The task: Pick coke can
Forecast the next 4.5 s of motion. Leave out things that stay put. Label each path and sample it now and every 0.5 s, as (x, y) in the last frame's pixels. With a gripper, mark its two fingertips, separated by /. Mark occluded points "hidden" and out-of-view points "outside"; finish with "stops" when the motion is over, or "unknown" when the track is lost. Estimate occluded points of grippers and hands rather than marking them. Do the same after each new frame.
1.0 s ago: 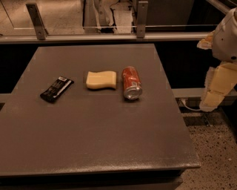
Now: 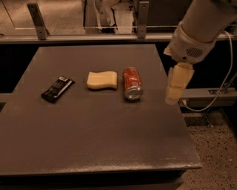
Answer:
red coke can: (133, 84) (132, 83) (132, 83) (132, 83) (132, 83) (130, 82) (127, 82) (124, 79) (123, 73) (125, 68)
yellow sponge: (101, 80) (101, 80) (101, 80) (101, 80) (101, 80) (101, 80) (100, 81) (94, 82) stops
robot gripper: (171, 102)/(166, 52) (151, 98)/(151, 55) (137, 96)/(142, 57) (131, 99)/(138, 63) (125, 102)/(134, 70) (125, 99)/(133, 78) (123, 99)/(131, 82) (125, 97)/(133, 81) (129, 92)/(135, 77) (133, 87)/(139, 72)

